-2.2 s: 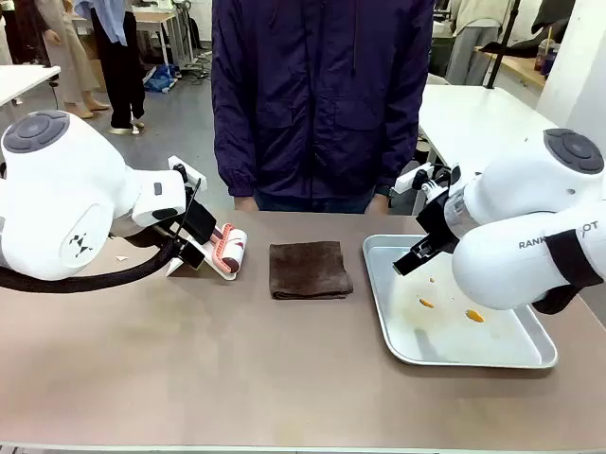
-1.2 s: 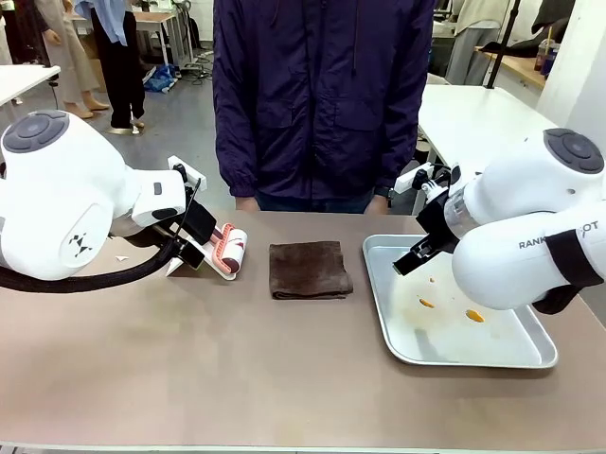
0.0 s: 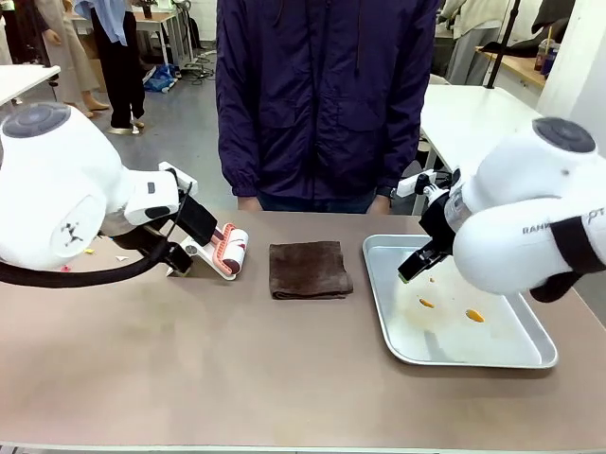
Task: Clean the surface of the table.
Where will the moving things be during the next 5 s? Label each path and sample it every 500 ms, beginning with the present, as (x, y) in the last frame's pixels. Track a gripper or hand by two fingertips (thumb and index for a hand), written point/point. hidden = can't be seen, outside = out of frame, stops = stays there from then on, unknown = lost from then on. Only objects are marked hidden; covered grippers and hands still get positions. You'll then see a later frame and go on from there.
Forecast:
robot's left gripper: (184, 273)/(150, 253) (146, 256)/(102, 247) (54, 176)/(36, 210) outside outside outside outside (45, 154)/(18, 183) (128, 171)/(98, 192) (185, 193)/(155, 210) (194, 203)/(164, 220)
robot's right gripper: (434, 258)/(402, 276) (456, 257)/(423, 260) (532, 221)/(509, 194) outside outside outside outside (496, 205)/(468, 182) (413, 220)/(378, 210) (370, 247)/(331, 239) (363, 254)/(324, 246)

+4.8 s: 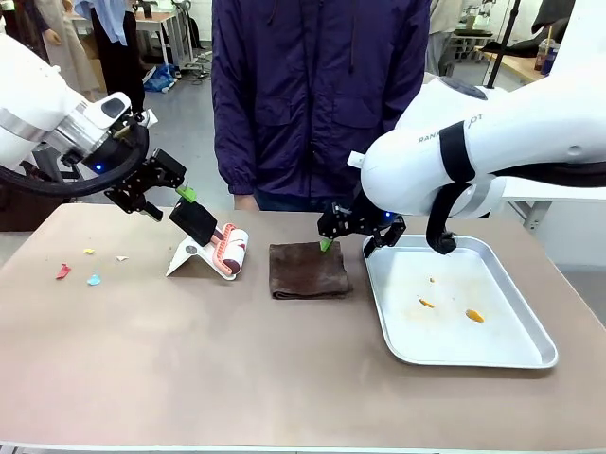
brown folded cloth: (309, 270) (309, 270) (309, 270) (309, 270) (309, 270) (309, 270) (309, 270) (309, 270) (309, 270) (312, 270) (321, 270)
hand on the left: (259, 219)/(250, 231) (259, 219)/(250, 231) (259, 219)/(250, 230) (259, 218)/(251, 229) (261, 217)/(252, 228) (262, 216)/(254, 227) (263, 214)/(255, 225) (263, 211)/(256, 222) stops
robot's left gripper: (194, 201)/(164, 218) (194, 203)/(163, 220) (193, 205)/(163, 222) (197, 206)/(169, 225) (199, 208)/(171, 226) (199, 206)/(171, 223) (196, 205)/(169, 222) (198, 207)/(172, 223) (201, 206)/(177, 224) (197, 215)/(188, 221) (196, 214)/(193, 216)
robot's right gripper: (364, 255)/(324, 246) (363, 255)/(323, 247) (362, 257)/(323, 250) (351, 263)/(313, 258) (344, 268)/(306, 265) (346, 265)/(307, 266) (351, 262)/(312, 265) (352, 264)/(313, 266) (352, 265)/(314, 267) (337, 269)/(329, 269) (343, 268)/(329, 269)

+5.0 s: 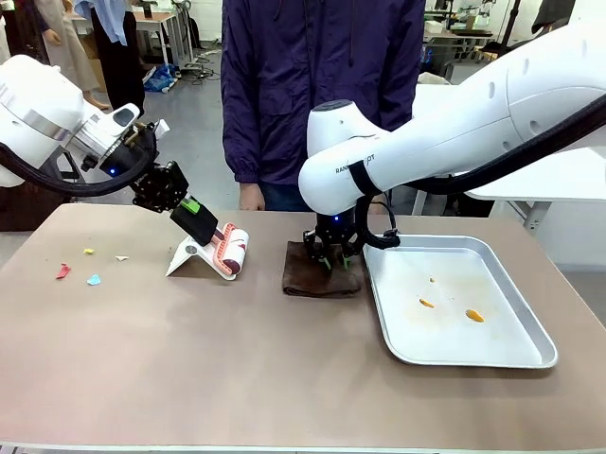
pink lint roller with black handle: (213, 236) (214, 233) (215, 225) (199, 196) (141, 193) (83, 189) (32, 208) (9, 208) (10, 211) stops
brown folded cloth: (321, 270) (324, 270) (319, 269) (311, 262) (345, 237) (380, 212) (482, 234) (546, 250) (544, 250) stops
hand on the right: (365, 212)/(372, 223) (366, 213)/(373, 224) (367, 214)/(375, 225) (371, 215)/(379, 226) outside outside (368, 213)/(376, 224) (366, 212)/(374, 223) (358, 195)/(360, 207) (350, 178)/(346, 191) (350, 166)/(349, 182)
robot's left gripper: (196, 214)/(193, 216) (198, 213)/(192, 217) (198, 206)/(193, 211) (181, 171)/(177, 179) (125, 170)/(125, 180) (34, 168)/(39, 181) outside outside stops
robot's right gripper: (343, 268)/(329, 269) (340, 268)/(335, 268) (335, 267)/(329, 267) (314, 258)/(309, 256) (296, 217)/(293, 213) (388, 192)/(389, 185) (485, 201)/(487, 194) (551, 227)/(552, 220) stops

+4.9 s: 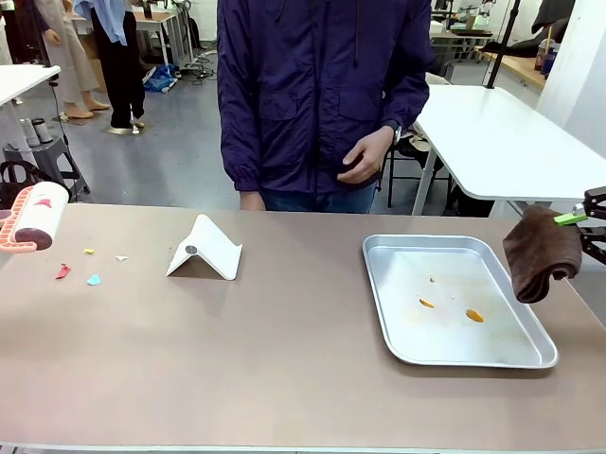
brown folded cloth: (542, 252) (542, 252) (542, 252) (542, 253) (520, 287) (518, 279) (506, 292) (494, 305) (466, 305) (435, 297) (423, 294)
hand on the left: (265, 216)/(257, 227) (264, 216)/(255, 227) (262, 216)/(254, 227) (260, 217)/(252, 228) (261, 218)/(253, 229) (261, 219)/(253, 230) (260, 219)/(251, 231) (258, 220)/(250, 231) (251, 223)/(243, 234) (244, 229)/(235, 240) outside
hand on the right: (344, 162)/(338, 177) (375, 182)/(395, 204) (386, 190)/(415, 215) (383, 189)/(411, 216) (381, 190)/(408, 217) (380, 191)/(407, 217) (378, 191)/(405, 217) (376, 192)/(402, 217) (359, 186)/(367, 203) (361, 205)/(366, 215) (367, 218)/(375, 229)
robot's right gripper: (548, 229)/(550, 222) (548, 229)/(550, 222) (548, 229)/(549, 222) (547, 231)/(548, 224) (525, 264)/(523, 260) (521, 261)/(516, 260) (517, 275)/(511, 273) (490, 291)/(484, 289) (452, 292)/(447, 290) (416, 286)/(412, 282) (399, 285)/(395, 282)

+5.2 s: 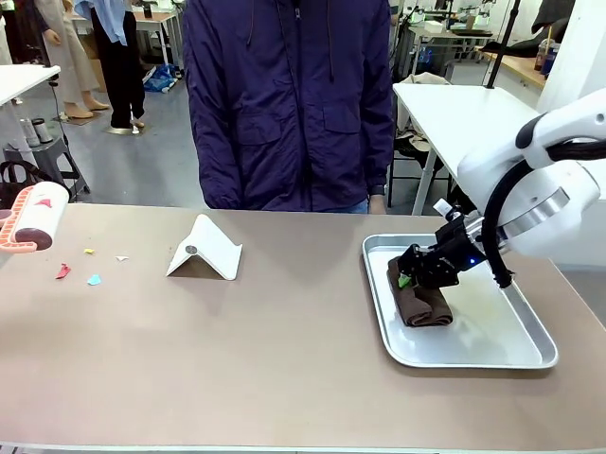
brown folded cloth: (419, 294) (423, 293) (445, 290) (464, 288) (470, 270) (490, 244) (525, 244) (561, 244) (582, 244) stops
hand on the left: outside (249, 225)/(241, 236) (270, 222)/(262, 233) (288, 221)/(279, 232) (286, 222)/(277, 233) (283, 222)/(275, 234) (279, 222)/(270, 234) (274, 222)/(266, 234) stops
hand on the right: (368, 221)/(375, 232) (371, 217)/(378, 228) (381, 217)/(388, 228) (390, 217)/(397, 228) (387, 217)/(394, 228) (384, 216)/(391, 228) (379, 216)/(386, 227) (374, 215)/(382, 226) (371, 215)/(378, 226) stops
robot's right gripper: (401, 289)/(397, 286) (408, 287)/(404, 285) (437, 285)/(432, 283) (462, 283)/(458, 281) (461, 256)/(458, 252) (502, 221)/(501, 216) (566, 206)/(569, 200) (602, 222)/(604, 216) stops

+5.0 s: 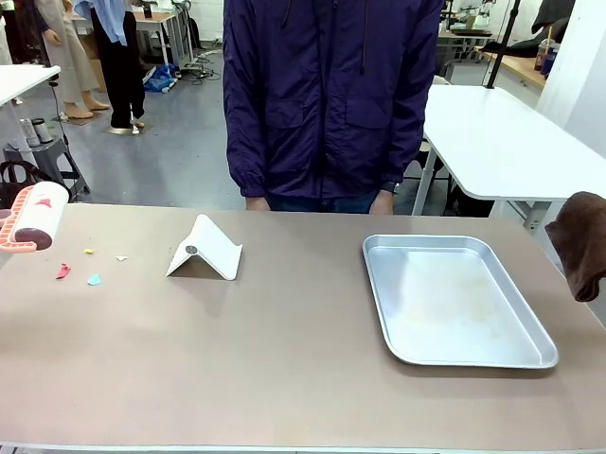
pink lint roller with black handle: (11, 216) (11, 216) (11, 216) (11, 216) (10, 228) (8, 248) (12, 257) (20, 258) (31, 257) (58, 253) (76, 251)
robot's left gripper: outside outside outside outside outside outside outside outside outside (20, 246)/(17, 254) (48, 244)/(45, 252)

